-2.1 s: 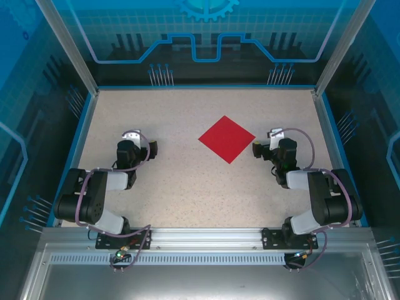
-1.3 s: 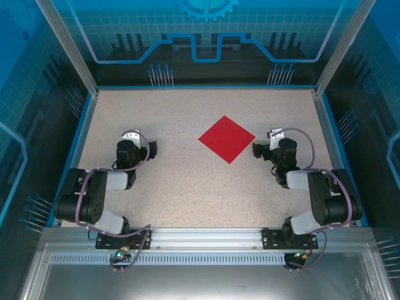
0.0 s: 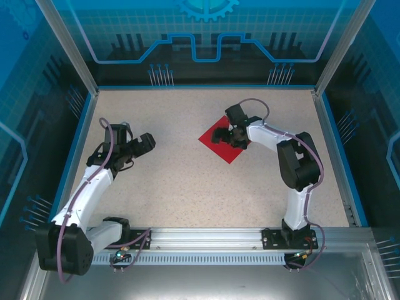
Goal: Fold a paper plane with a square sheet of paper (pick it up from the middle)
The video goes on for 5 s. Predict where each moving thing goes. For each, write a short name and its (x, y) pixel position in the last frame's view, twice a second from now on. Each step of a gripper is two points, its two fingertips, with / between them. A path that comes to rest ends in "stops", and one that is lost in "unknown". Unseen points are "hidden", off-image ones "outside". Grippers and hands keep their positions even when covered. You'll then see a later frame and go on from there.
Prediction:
red square paper: (227, 139) (224, 144) (213, 167) (212, 172) (218, 172) (226, 173) (226, 173) (225, 173) (225, 172) (225, 173) (216, 169)
robot's left gripper: (131, 150)/(150, 141) (133, 153)/(151, 142) (136, 156)/(154, 146) (138, 158)/(156, 148) (142, 161)/(160, 151) (148, 166)/(166, 156) (151, 167)/(167, 156) stops
robot's right gripper: (215, 141)/(234, 145) (212, 154)/(231, 158) (200, 178)/(222, 180) (196, 156)/(214, 154) (216, 157)/(235, 161) (214, 164)/(236, 162) (214, 174)/(235, 171) (216, 175)/(234, 173) (215, 174)/(234, 172) (215, 167)/(235, 166) (217, 168)/(235, 167)

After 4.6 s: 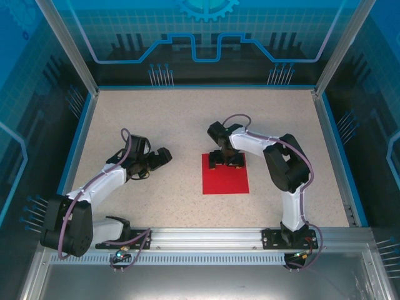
red square paper: (225, 173) (214, 169) (203, 164) (201, 165) (206, 167) (208, 166) (211, 167) (212, 169) stops
robot's left gripper: (151, 168)/(168, 158) (153, 168)/(170, 158) (160, 170)/(175, 159) (175, 171)/(188, 163) (189, 174)/(200, 164) (199, 170)/(201, 167) (206, 169)/(206, 169) (219, 173)/(219, 173) (205, 174)/(205, 174) (204, 174)/(204, 174) (200, 175)/(205, 173)
robot's right gripper: (215, 168)/(235, 167) (217, 168)/(234, 167) (209, 161)/(211, 161) (201, 160)/(205, 162) (209, 161)/(213, 163) (210, 159)/(213, 162) (218, 153)/(230, 159) (234, 158)/(248, 165) (219, 166)/(232, 170) (213, 167)/(223, 170) (215, 169)/(222, 171)

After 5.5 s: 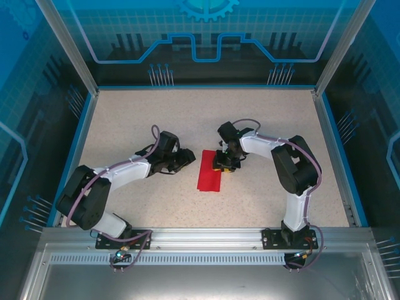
robot's left gripper: (187, 164)/(193, 159) (193, 166)/(197, 164) (204, 168)/(207, 167) (205, 169)/(207, 168) (205, 171)/(206, 170) stops
robot's right gripper: (216, 170)/(223, 171) (216, 170)/(223, 171) (216, 170)/(223, 172) (215, 170)/(223, 172) (215, 170)/(223, 172) (215, 169)/(223, 171) (214, 157)/(218, 158) (212, 168)/(212, 168) (220, 171)/(220, 171) (223, 163)/(223, 163) (212, 166)/(212, 166)

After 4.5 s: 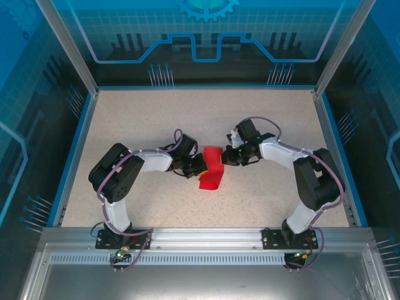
robot's right gripper: (222, 163)/(222, 163) (212, 165)/(212, 165) (232, 157)/(232, 157) (213, 161)/(213, 161) (222, 155)/(222, 155) (220, 149)/(220, 149) (221, 152)/(221, 152) (223, 151)/(223, 151) (217, 177)/(217, 177) (216, 178)/(216, 178) (217, 180)/(217, 180)

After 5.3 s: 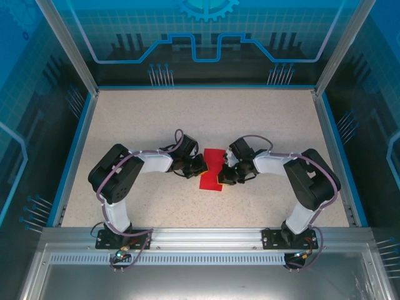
red square paper: (212, 169) (212, 170) (212, 170) (212, 170) (209, 171) (203, 171) (205, 172) (209, 173) stops
robot's left gripper: (205, 173)/(205, 173) (205, 173)/(205, 173) (205, 173)/(205, 173) (205, 173)/(205, 173) (201, 172)/(201, 172) (196, 171)/(196, 171) (200, 162)/(202, 162) (215, 182)/(215, 182) stops
robot's right gripper: (219, 183)/(219, 183) (215, 175)/(215, 175) (215, 186)/(215, 186) (225, 193)/(225, 193) (223, 170)/(223, 170) (209, 155)/(209, 155) (209, 156)/(209, 156) (225, 167)/(225, 167) (222, 177)/(222, 177) (218, 178)/(218, 178) (217, 178)/(217, 178)

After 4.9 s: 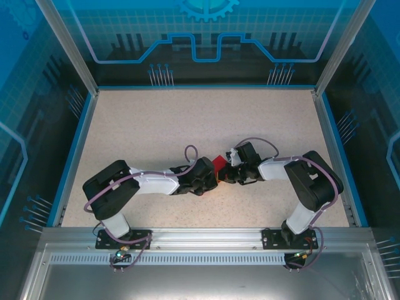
robot's left gripper: (214, 184)/(214, 184) (214, 184)/(214, 184) (213, 184)/(213, 184) (213, 185)/(213, 185) (213, 185)/(213, 185) (212, 185)/(212, 185) (214, 185)/(214, 185) (219, 187)/(219, 187) (216, 187)/(216, 187) (207, 190)/(207, 190) (200, 194)/(200, 194)
robot's right gripper: (218, 178)/(218, 178) (217, 177)/(217, 177) (217, 180)/(217, 180) (224, 174)/(224, 174) (241, 161)/(241, 161) (223, 173)/(223, 173) (224, 177)/(224, 177) (226, 175)/(226, 175) (222, 179)/(222, 179) stops

